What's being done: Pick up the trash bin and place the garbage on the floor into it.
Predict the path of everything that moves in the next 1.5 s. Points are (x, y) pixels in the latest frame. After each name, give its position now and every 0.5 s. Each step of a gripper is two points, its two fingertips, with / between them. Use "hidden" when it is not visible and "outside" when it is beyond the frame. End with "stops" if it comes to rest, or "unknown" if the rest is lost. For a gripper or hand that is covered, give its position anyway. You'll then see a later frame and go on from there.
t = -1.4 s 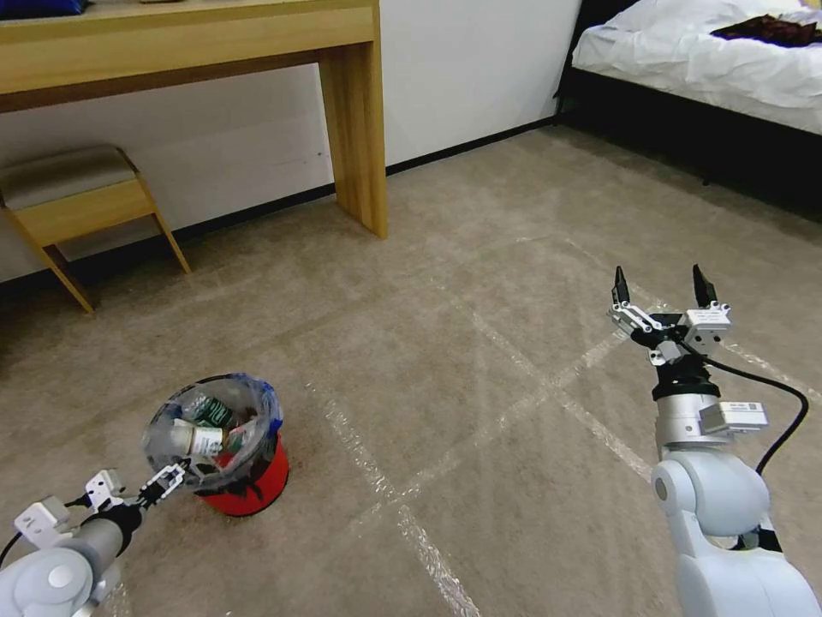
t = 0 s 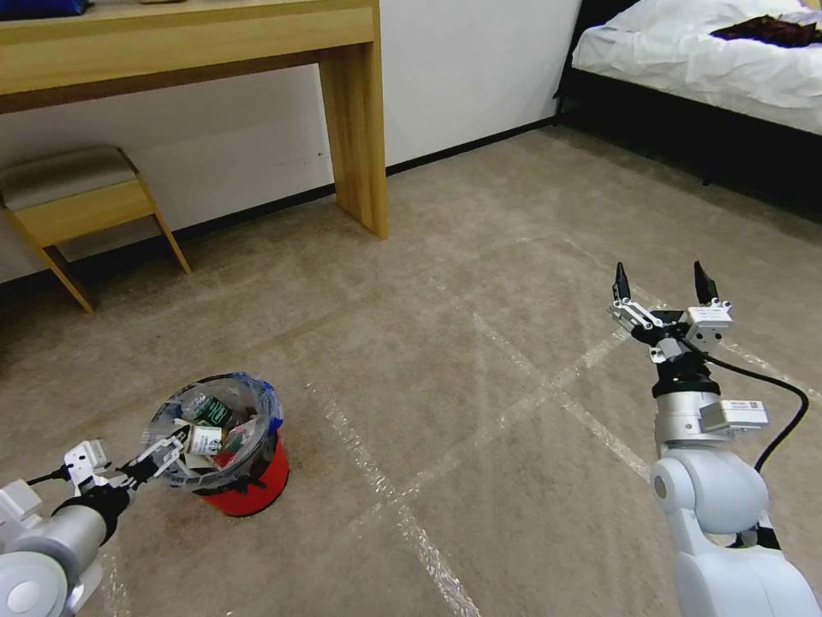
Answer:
robot's left gripper: (143, 459)/(190, 427) (111, 402)/(177, 387) (118, 385)/(193, 379) (172, 379)/(241, 376)
robot's right gripper: (701, 266)/(623, 266) (695, 268)/(624, 262) (678, 281)/(609, 275) (669, 298)/(598, 294)

